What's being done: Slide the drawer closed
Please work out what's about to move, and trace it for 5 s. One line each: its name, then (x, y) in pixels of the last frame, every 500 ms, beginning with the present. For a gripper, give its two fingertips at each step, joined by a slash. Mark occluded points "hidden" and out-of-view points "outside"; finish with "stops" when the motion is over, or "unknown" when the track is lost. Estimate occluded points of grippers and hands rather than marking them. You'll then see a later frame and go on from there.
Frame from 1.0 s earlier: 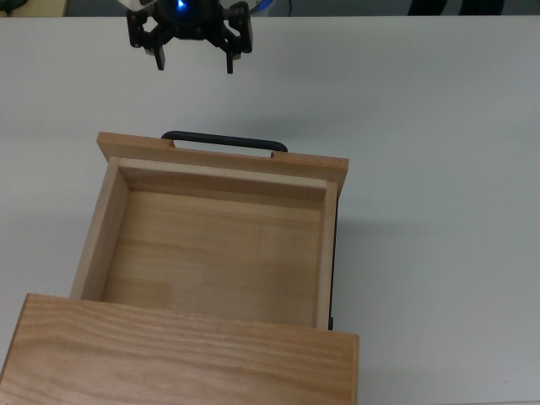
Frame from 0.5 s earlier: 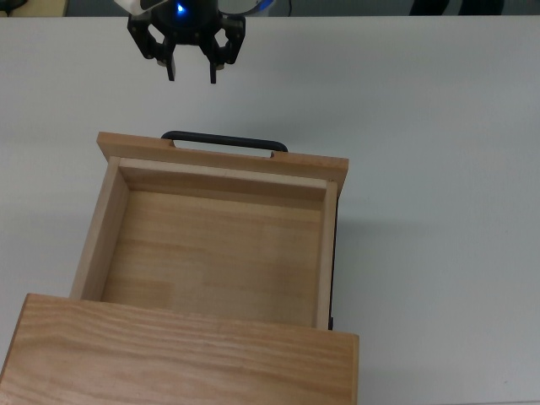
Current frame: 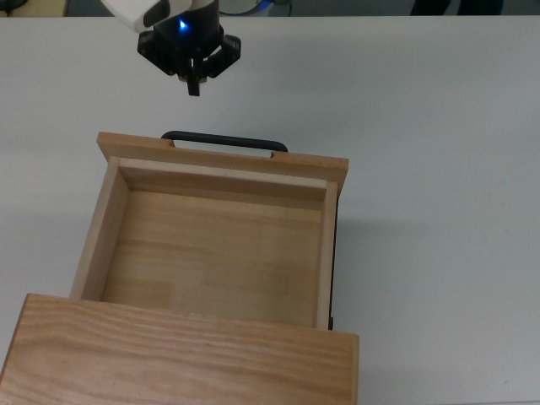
wooden drawer with black handle: (212, 236) (212, 236) (208, 254) (201, 294) (193, 335) (189, 361) (186, 378) (186, 380) (183, 390) stops
gripper: (194, 93)/(197, 93) (197, 135)/(197, 135) (197, 179)/(198, 179) (195, 224)/(196, 224) (189, 261)/(190, 261) (179, 265)/(180, 265) (162, 253)/(163, 253) (163, 258)/(164, 258) (162, 276)/(162, 276) (146, 298)/(147, 298) (142, 270)/(143, 270)

